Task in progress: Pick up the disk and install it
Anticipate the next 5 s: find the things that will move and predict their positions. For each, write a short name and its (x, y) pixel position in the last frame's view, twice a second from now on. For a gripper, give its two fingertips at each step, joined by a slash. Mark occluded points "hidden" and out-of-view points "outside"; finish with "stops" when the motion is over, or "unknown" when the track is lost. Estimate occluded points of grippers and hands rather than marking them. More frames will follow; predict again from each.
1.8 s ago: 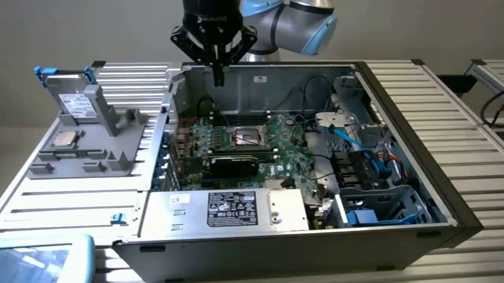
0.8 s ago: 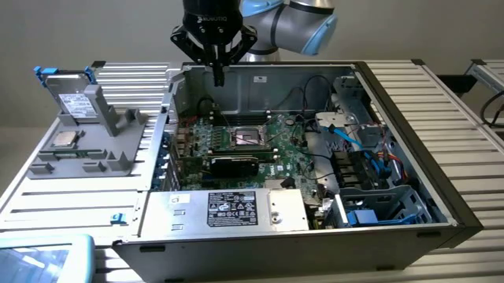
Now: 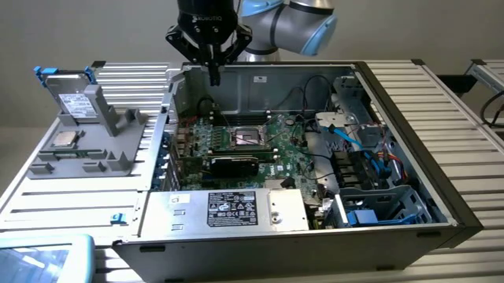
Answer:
gripper: (217, 84)/(217, 84) (209, 83)/(209, 83) (197, 82)/(196, 82) (184, 82)/(184, 82) (171, 81)/(171, 81) (159, 80)/(158, 80) (147, 78)/(147, 78) (138, 77)/(137, 77) (128, 76)/(127, 76) (116, 75)/(116, 75) (105, 74)/(104, 74)

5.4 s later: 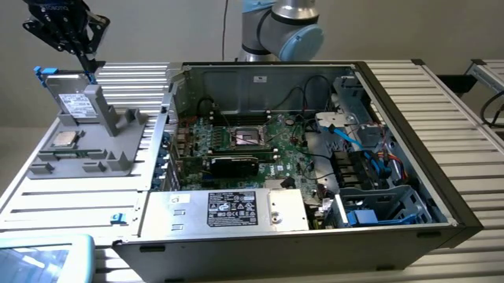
gripper: (96, 74)/(96, 74) (86, 73)/(85, 73) (76, 72)/(75, 72) (66, 71)/(66, 71) (60, 70)/(60, 70) (60, 67)/(60, 67) (61, 64)/(61, 64) (62, 61)/(62, 61) (61, 58)/(60, 58) (58, 56)/(57, 56) (50, 56)/(50, 56)

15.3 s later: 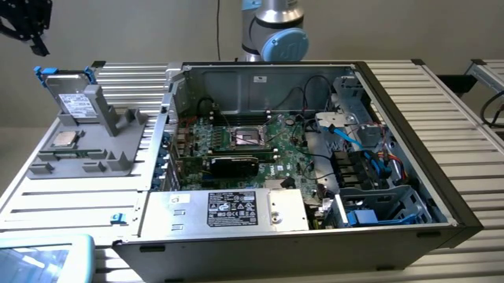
gripper: (45, 58)/(44, 58) (44, 58)/(44, 59) (44, 59)/(44, 59) (44, 59)/(44, 59) (45, 58)/(45, 58) (45, 58)/(45, 58) (45, 58)/(45, 58) (48, 55)/(42, 61) (50, 55)/(41, 64) (51, 58)/(42, 68) (52, 60)/(42, 72)

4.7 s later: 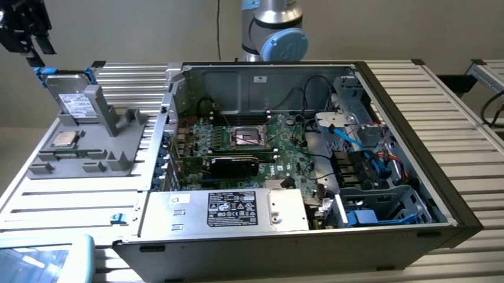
gripper: (51, 59)/(42, 69) (53, 62)/(43, 73) (55, 65)/(46, 77) (58, 67)/(48, 81) (59, 70)/(50, 84) (61, 74)/(52, 88) (63, 77)/(54, 91) (65, 81)/(56, 94) (67, 84)/(59, 98) stops

